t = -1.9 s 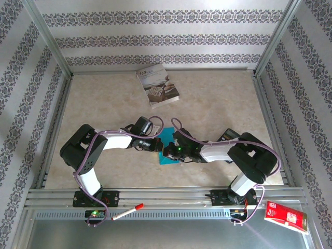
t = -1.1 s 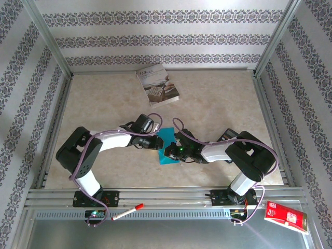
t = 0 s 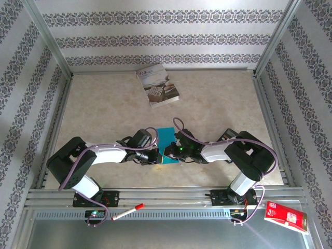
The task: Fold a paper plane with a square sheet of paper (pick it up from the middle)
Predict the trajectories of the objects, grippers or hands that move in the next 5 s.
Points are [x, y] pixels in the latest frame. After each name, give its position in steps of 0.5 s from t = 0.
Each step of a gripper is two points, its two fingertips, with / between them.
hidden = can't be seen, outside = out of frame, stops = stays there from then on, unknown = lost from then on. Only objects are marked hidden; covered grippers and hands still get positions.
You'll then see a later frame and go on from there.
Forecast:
robot's left gripper: [162, 162]/[162, 162] [163, 161]/[163, 161] [163, 161]/[163, 161] [162, 162]/[162, 162] [162, 162]/[162, 162] [163, 162]/[163, 162] [163, 162]/[163, 162] [163, 162]/[163, 162] [161, 162]/[162, 161] [168, 157]/[168, 157] [164, 161]/[164, 161]
robot's right gripper: [165, 154]/[165, 154] [164, 154]/[164, 154] [164, 154]/[164, 154] [166, 152]/[166, 153] [169, 149]/[169, 149] [173, 144]/[173, 144] [183, 134]/[183, 135] [170, 147]/[170, 147] stops

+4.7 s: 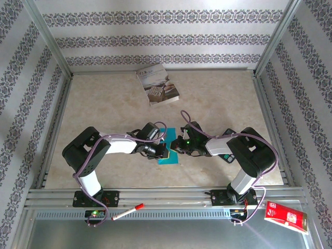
robot's left gripper: [168, 157]/[168, 157] [161, 165]/[161, 165] [165, 151]/[165, 151] [161, 154]/[161, 154] stops
robot's right gripper: [171, 148]/[171, 148] [171, 148]/[171, 148] [170, 148]/[170, 148] [174, 151]/[178, 153] [177, 162]/[183, 163] [178, 162]/[183, 163] [176, 159]/[180, 161] [178, 160]/[182, 162] stops

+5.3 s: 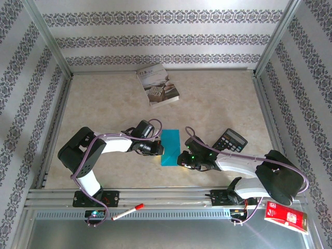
robot's right gripper: [178, 163]/[181, 164] [177, 162]/[180, 163] [177, 159]/[180, 160] [177, 159]/[181, 160] [174, 157]/[177, 158] [174, 154]/[177, 156] [178, 154]/[178, 155] [177, 157]/[179, 159] stops

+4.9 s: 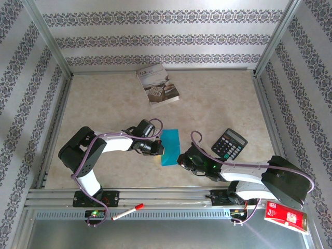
blue folded paper: [170, 147] [180, 136] [174, 140] [170, 144] [168, 144] [167, 143] [166, 142] [167, 142] [167, 141] stops
robot's left gripper: [163, 154]/[163, 154] [159, 140]/[164, 139] [132, 127]/[138, 123] [134, 129]/[138, 126] [160, 128]/[162, 126] [165, 131]/[166, 129] stops
robot's right gripper: [178, 160]/[178, 160] [184, 140]/[184, 140] [175, 147]/[175, 147] [166, 157]/[166, 156] [162, 155]/[163, 154] [161, 153]/[163, 152] [162, 151]/[163, 150] [166, 146]/[167, 146] stops

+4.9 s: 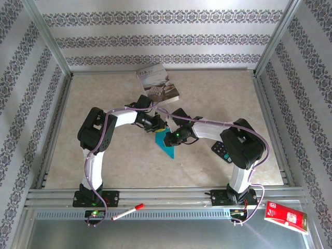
robot's left gripper: [163, 130]/[164, 129] [163, 130]/[164, 129] [163, 130]/[164, 129] [163, 130]/[164, 129] [163, 130]/[164, 129] [163, 130]/[164, 129] [163, 130]/[164, 129] [163, 130]/[164, 129] [163, 129]/[165, 128] [153, 128]/[155, 127] [170, 152]/[170, 152]

